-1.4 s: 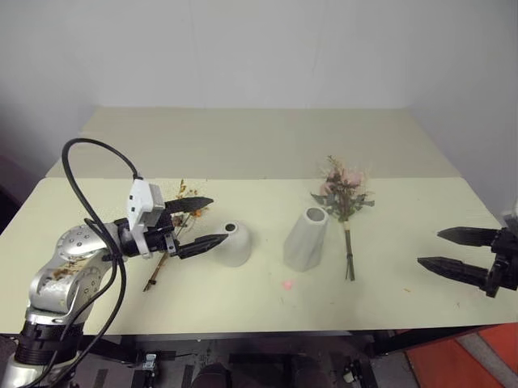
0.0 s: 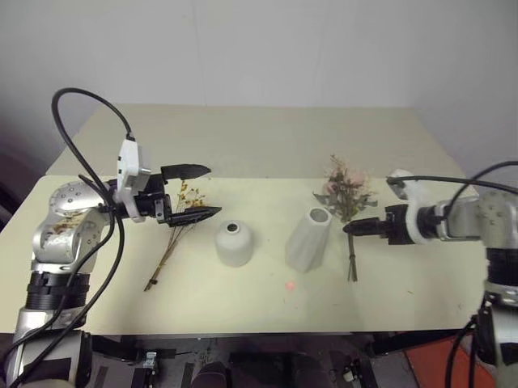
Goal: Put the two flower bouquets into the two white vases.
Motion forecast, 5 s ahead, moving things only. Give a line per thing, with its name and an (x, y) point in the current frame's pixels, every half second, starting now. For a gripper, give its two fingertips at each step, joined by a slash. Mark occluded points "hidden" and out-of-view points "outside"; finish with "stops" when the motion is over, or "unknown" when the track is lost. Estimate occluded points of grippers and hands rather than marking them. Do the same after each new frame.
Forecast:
pink rose bouquet: (345, 202) (344, 199) (340, 184) (387, 69) (369, 61) (358, 65) (353, 70) (349, 77) (338, 92) (324, 133) (321, 129)
left gripper: (211, 171)/(222, 209) (221, 172)/(229, 211) (224, 173)/(231, 212) (226, 181)/(229, 221) (229, 183)/(230, 223) (229, 183)/(231, 222) (229, 182)/(231, 221) (228, 182)/(231, 220) (228, 182)/(231, 220) (220, 182)/(226, 217) (187, 194)/(203, 217)
right gripper: (351, 224)/(342, 230) (343, 224)/(334, 230) (346, 216)/(343, 219) (358, 124)/(353, 128) (336, 142)/(331, 145) (328, 150)/(323, 153) (326, 155)/(321, 158) (324, 161)/(318, 164) (318, 171)/(312, 175) (326, 194)/(309, 204) (353, 200)/(327, 221)

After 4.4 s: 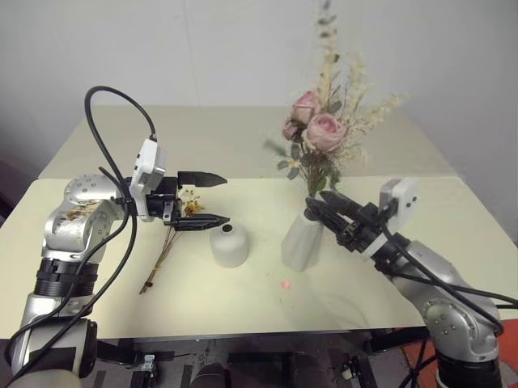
yellow flower bouquet: (176, 229) (176, 229) (176, 229) (178, 228) (178, 162) (203, 115) (227, 112) (229, 128) (236, 144) (235, 171) (235, 182)
left gripper: (227, 181)/(230, 219) (192, 185)/(209, 211) (168, 232)/(180, 241) (167, 242)/(173, 245) (177, 187)/(180, 190) (212, 152)/(214, 156) (237, 154)/(240, 157) (237, 166)/(240, 169) (241, 179)/(244, 182) (213, 194)/(223, 211) (192, 199)/(202, 229)
right gripper: (320, 192)/(305, 200) (350, 202)/(323, 221) (362, 192)/(345, 221) (367, 187)/(352, 221) (364, 195)/(350, 228) (358, 205)/(345, 237) (358, 208)/(344, 240) (359, 208)/(343, 239) (356, 209)/(341, 241) (358, 209)/(342, 241) (372, 211)/(357, 240)

